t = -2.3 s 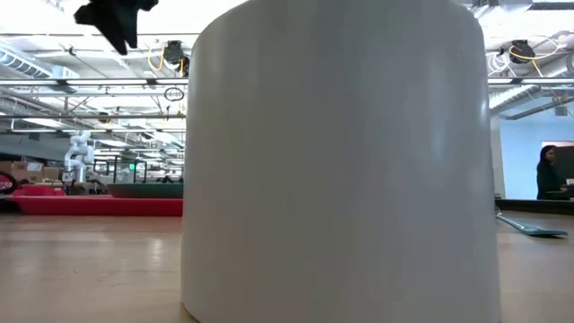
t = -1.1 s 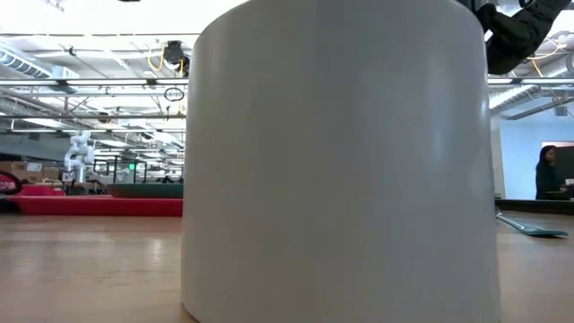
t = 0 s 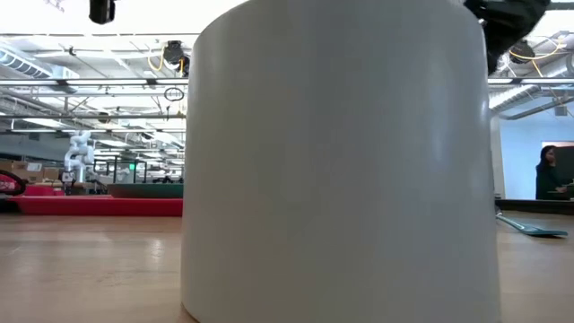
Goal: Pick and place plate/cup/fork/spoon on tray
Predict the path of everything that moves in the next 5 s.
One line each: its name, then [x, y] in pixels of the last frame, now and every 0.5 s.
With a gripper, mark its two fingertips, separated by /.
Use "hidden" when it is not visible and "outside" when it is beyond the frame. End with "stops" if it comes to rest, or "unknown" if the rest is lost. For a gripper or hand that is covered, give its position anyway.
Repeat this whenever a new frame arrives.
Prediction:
red tray: [179, 206] [179, 206] [179, 206] [179, 206] [179, 206] [179, 206] [179, 206] [173, 206] [171, 206] [183, 207] [207, 209]
dark green plate: [181, 193] [181, 193] [181, 193] [181, 193] [181, 193] [181, 193] [181, 193] [175, 193] [174, 193] [185, 193] [213, 190]
robot's right gripper: [332, 126]/[339, 139] [295, 153]/[305, 164] [308, 173]/[319, 181] [304, 173]/[315, 181] [297, 188]/[308, 196] [298, 200]/[309, 208] [300, 203]/[312, 210] [293, 196]/[300, 201] [292, 199]/[299, 204] [315, 214]/[323, 219] [366, 202]/[375, 205]

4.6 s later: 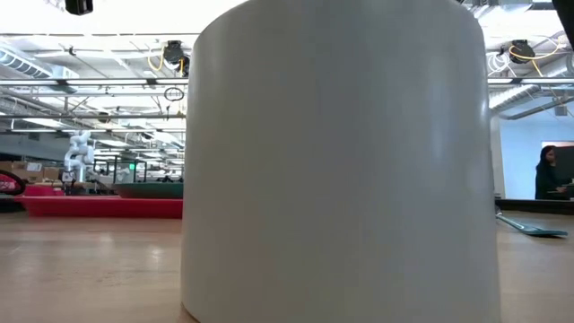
red tray: [187, 207] [212, 209] [224, 212] [229, 213] [251, 213] [263, 213] [272, 214] [280, 215] [290, 215] [283, 215] [279, 214]
dark green plate: [188, 193] [220, 189] [228, 192] [230, 192] [245, 193] [254, 193] [260, 193] [265, 193] hidden hidden [271, 193]
teal fork: [522, 225] [522, 225] [522, 225] [522, 225] [522, 225] [522, 225] [528, 226] [539, 226] [543, 222] stops
robot's right gripper: [325, 214]/[333, 218] [376, 205]/[385, 208] [420, 224]/[431, 226] [425, 225]/[437, 228] [432, 233]/[446, 236] [465, 241]/[480, 243] [489, 243]/[504, 244] [493, 243]/[507, 243] [475, 221]/[502, 223] [457, 217]/[487, 222] [464, 226]/[498, 235]

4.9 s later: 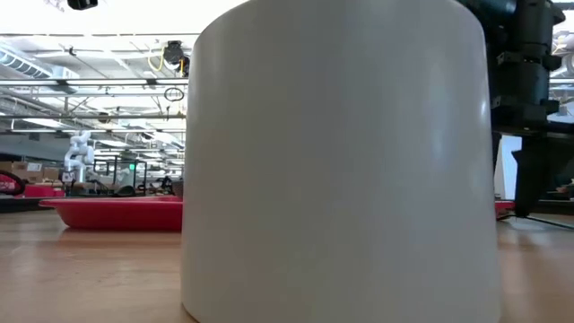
robot's right gripper: [465, 219]/[498, 226] [472, 230]/[509, 241] [472, 229]/[509, 241] [473, 203]/[508, 216] [464, 179]/[494, 191] [440, 112]/[459, 123] [418, 119]/[429, 124] [405, 129]/[415, 134] [391, 150]/[401, 153] [377, 157]/[387, 160] [363, 159]/[373, 162]

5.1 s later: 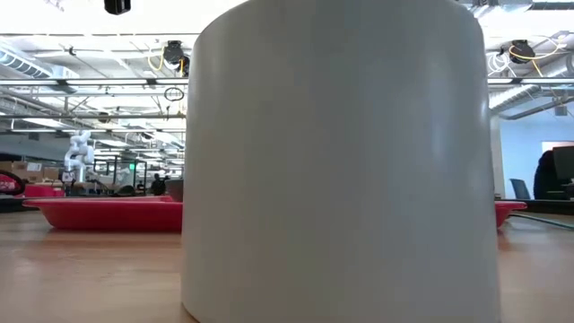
robot's right gripper: [361, 158]/[372, 161] [356, 156]/[367, 158] [361, 158]/[372, 159] [358, 156]/[369, 158] [357, 150]/[369, 153] [359, 127]/[369, 131] [342, 77]/[352, 88] [328, 32]/[335, 49] [369, 80]/[383, 96] [334, 57]/[341, 78] outside/[346, 7]

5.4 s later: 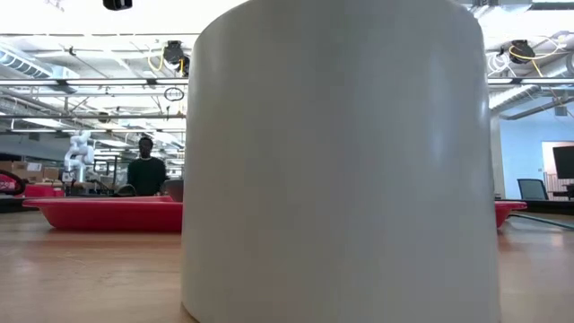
robot's right gripper: outside [296, 56]/[317, 71] [325, 133]/[350, 139] [348, 167]/[373, 168] [335, 180]/[361, 182] [345, 194]/[371, 195] [369, 195]/[395, 193] [381, 197]/[407, 193] [382, 198]/[408, 195] [370, 182]/[396, 182] [393, 141]/[418, 142]

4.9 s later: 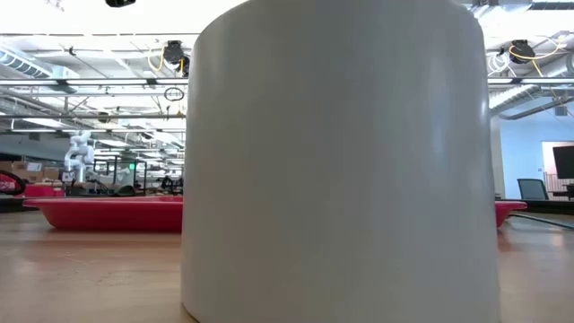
teal fork: [544, 222] [544, 222] [544, 222] [544, 222] [544, 222] [545, 222] [548, 221] [551, 218] [522, 141] hidden hidden
robot's right gripper: [375, 146]/[400, 148] [447, 139]/[472, 135] [495, 179]/[523, 177] [500, 187]/[528, 190] [486, 205]/[512, 208] [487, 223]/[512, 225] [506, 229]/[517, 230] [521, 233]/[521, 233] [509, 162]/[509, 162] [367, 61]/[367, 61] [262, 64]/[262, 64]

